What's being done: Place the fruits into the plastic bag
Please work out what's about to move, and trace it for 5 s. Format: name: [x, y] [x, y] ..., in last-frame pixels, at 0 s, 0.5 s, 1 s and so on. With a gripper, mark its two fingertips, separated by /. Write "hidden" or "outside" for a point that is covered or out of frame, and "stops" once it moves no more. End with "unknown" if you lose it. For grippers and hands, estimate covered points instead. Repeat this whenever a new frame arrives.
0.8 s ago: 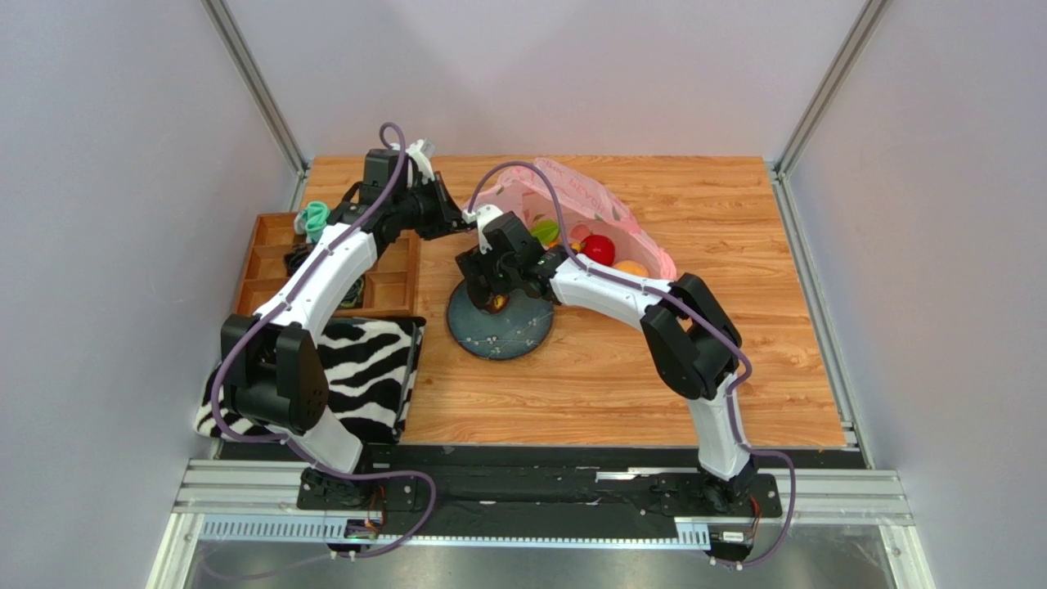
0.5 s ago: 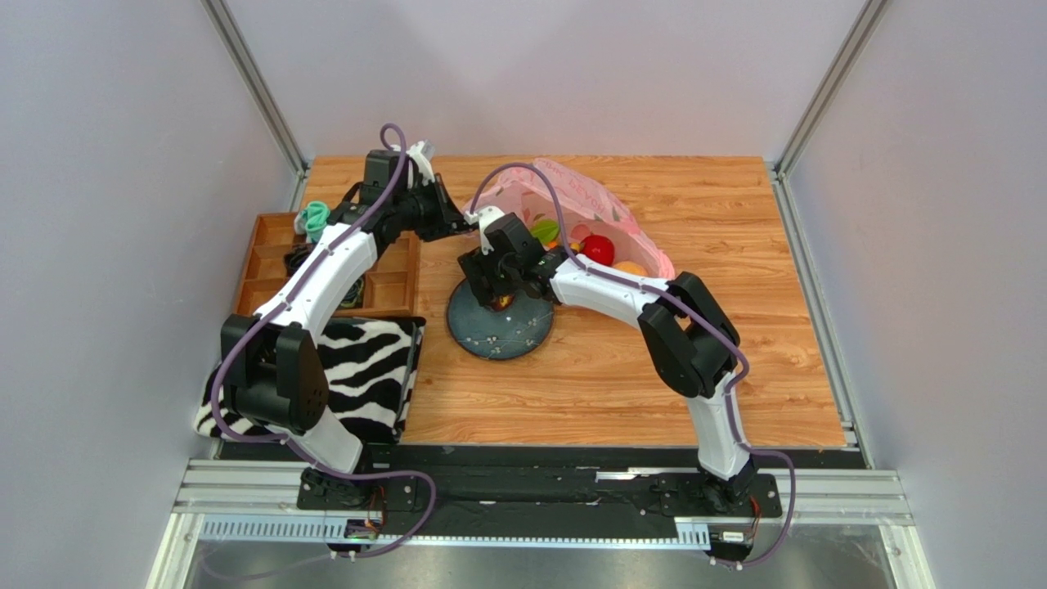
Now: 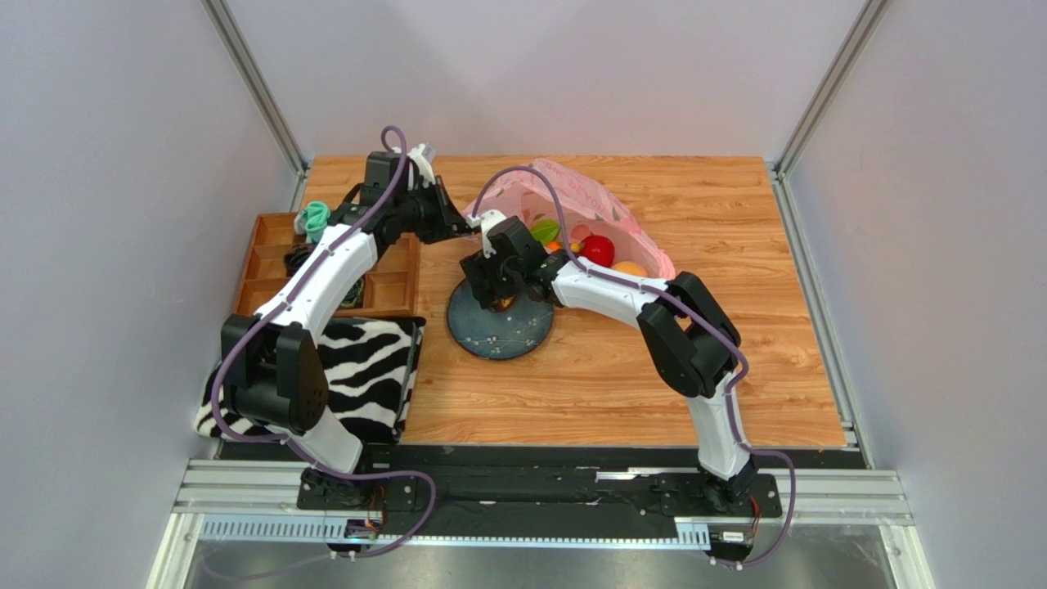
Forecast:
dark maroon fruit: [501, 299] [501, 301] [510, 308] [515, 294] hidden hidden hidden [533, 236] [533, 236] [533, 236] hidden
robot's left gripper: [473, 230]/[473, 230] [473, 233]/[473, 233] [475, 231]/[475, 231] [476, 230]/[476, 230] [473, 231]/[473, 231] [478, 234]/[478, 234] [479, 235]/[479, 235] [478, 235]/[478, 235] [478, 235]/[478, 235] [478, 236]/[478, 236] [477, 181]/[477, 181]
robot's right gripper: [476, 296]/[506, 278] [478, 298]/[502, 282] [488, 313]/[511, 295] [507, 286]/[533, 265] [559, 249]/[590, 238] [546, 225]/[576, 217] [535, 229]/[578, 216] [585, 216]/[634, 205] [662, 288]/[709, 291] [651, 275]/[681, 279] [670, 180]/[670, 180]

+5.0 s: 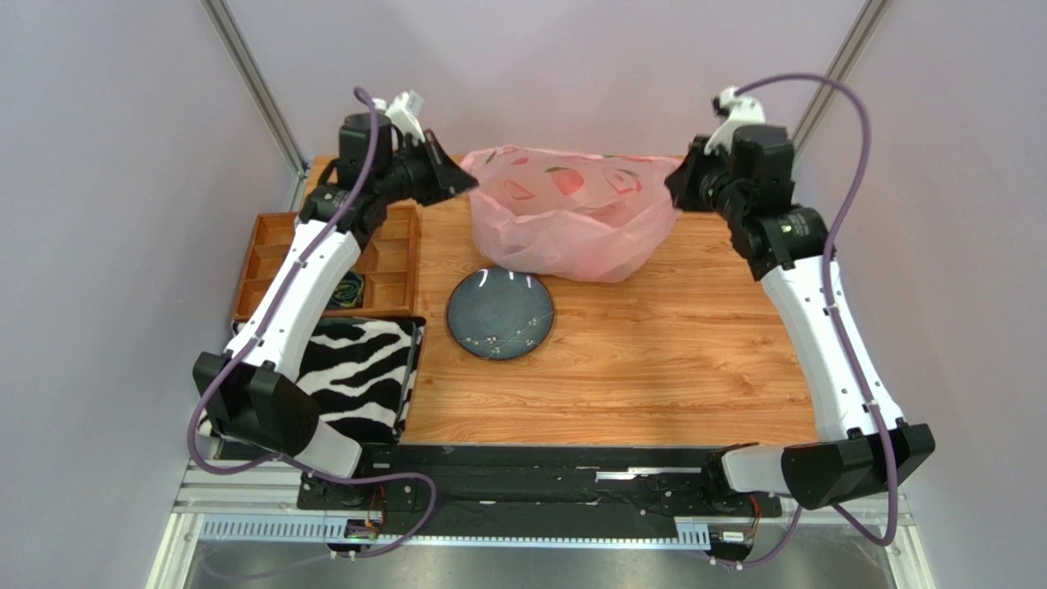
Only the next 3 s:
pink plastic bag: [573, 211] [574, 219] [590, 203] [599, 194] stops
orange: hidden [578, 283] [585, 275] [589, 258] [574, 255] stops
robot's left gripper: [477, 181]/[477, 181] [480, 128]/[480, 128] [487, 104]/[487, 104] [496, 109]/[496, 109] [477, 133]/[508, 128] [391, 169]/[435, 166] [354, 246]/[401, 237]
robot's right gripper: [670, 180]/[670, 180] [673, 134]/[673, 134] [703, 118]/[703, 118] [721, 147]/[721, 147] [699, 149]/[743, 154] [703, 186]/[752, 190] [698, 249]/[743, 255]

